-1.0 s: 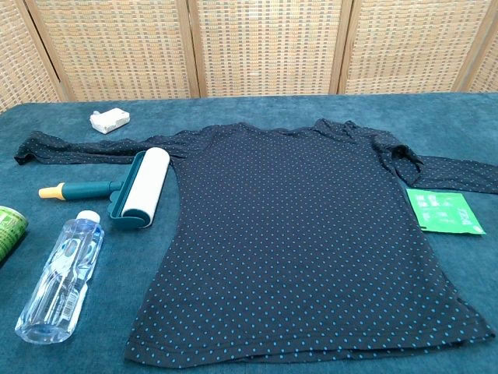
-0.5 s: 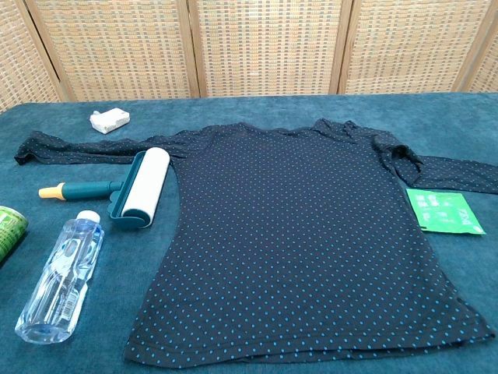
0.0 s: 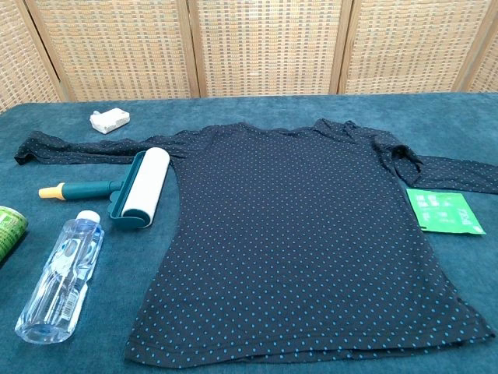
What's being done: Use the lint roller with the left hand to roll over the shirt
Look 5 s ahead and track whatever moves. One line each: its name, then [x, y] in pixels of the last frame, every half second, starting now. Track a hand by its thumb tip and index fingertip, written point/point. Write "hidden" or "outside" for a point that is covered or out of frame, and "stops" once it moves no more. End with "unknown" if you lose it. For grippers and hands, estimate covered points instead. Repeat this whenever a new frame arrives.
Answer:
teal lint roller: [121, 189] [121, 189] [121, 189] [121, 189] [121, 189] [121, 189] [125, 180] [137, 156] [153, 147] [173, 164] [192, 179]
five-fingered robot hand: outside outside [27, 151]/[37, 120] [63, 171]/[70, 148] [68, 186]/[77, 164] [75, 200]/[83, 179] [86, 197]/[91, 175] [96, 171]/[100, 149] [110, 156]/[116, 134] [131, 168]/[138, 148] [151, 183]/[158, 162]

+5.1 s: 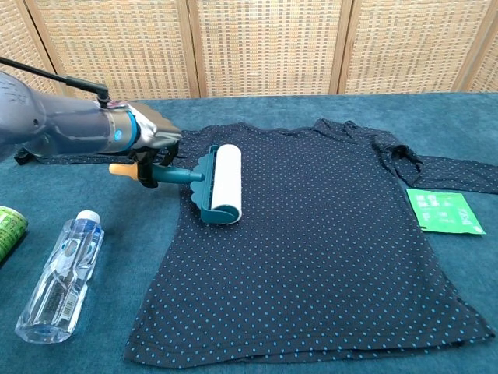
teal lint roller: [196, 182] [248, 185] [263, 189] [195, 185] [176, 182] [216, 186] [223, 186] [208, 184] [167, 164] [138, 178] [132, 182]
five-fingered robot hand: [155, 185]/[163, 165] [202, 191]/[210, 171] [216, 196]/[224, 175] [152, 189]/[161, 169] [135, 188]/[143, 167] [172, 194]/[180, 173] [178, 196]/[186, 174] [163, 193]/[171, 171] [126, 171]/[132, 150] [94, 173]/[110, 155] [81, 159]/[109, 99]

